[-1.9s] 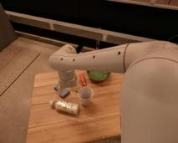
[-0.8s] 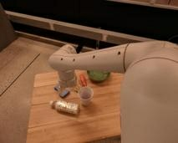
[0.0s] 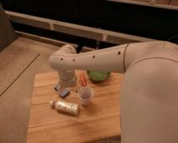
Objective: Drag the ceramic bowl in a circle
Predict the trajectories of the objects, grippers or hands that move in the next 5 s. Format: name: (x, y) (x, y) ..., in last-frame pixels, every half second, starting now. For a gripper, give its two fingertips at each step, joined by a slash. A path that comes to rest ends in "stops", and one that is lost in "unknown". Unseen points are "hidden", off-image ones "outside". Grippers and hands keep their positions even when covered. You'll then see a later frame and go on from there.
robot's right gripper: (61, 94)/(79, 92) (65, 88)/(82, 86) (75, 76)/(92, 75) (80, 78)/(97, 76) (95, 68)/(110, 66) (100, 64)/(115, 64) (101, 66)/(116, 65) (105, 65)/(119, 63) (100, 65)/(113, 66) (98, 66)/(111, 68) (100, 67)/(112, 69)

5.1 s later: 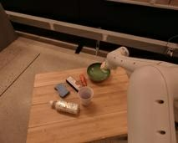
green ceramic bowl: (98, 72) (98, 72) (94, 72) (91, 75) (96, 77) (94, 73) (93, 69) (90, 70) (96, 72) (101, 74) (94, 71)
small orange packet: (83, 80) (83, 80) (83, 80) (79, 82) (80, 82) (80, 82) (80, 82) (80, 83) (80, 84) (80, 85) (80, 85)
robot's right gripper: (100, 68)/(113, 69) (102, 73)/(113, 74) (103, 74)/(106, 74) (101, 76)/(102, 76) (107, 76)/(108, 76) (111, 71)/(112, 71) (105, 68)/(106, 68) (96, 72)/(97, 72) (105, 77)/(106, 77) (113, 73)/(114, 73) (104, 69)/(105, 69)

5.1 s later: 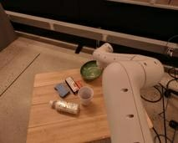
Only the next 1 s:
green ceramic bowl: (92, 71) (87, 73) (89, 75)
robot's right gripper: (101, 69)/(102, 69) (92, 71)/(102, 71) (93, 73)/(105, 73)

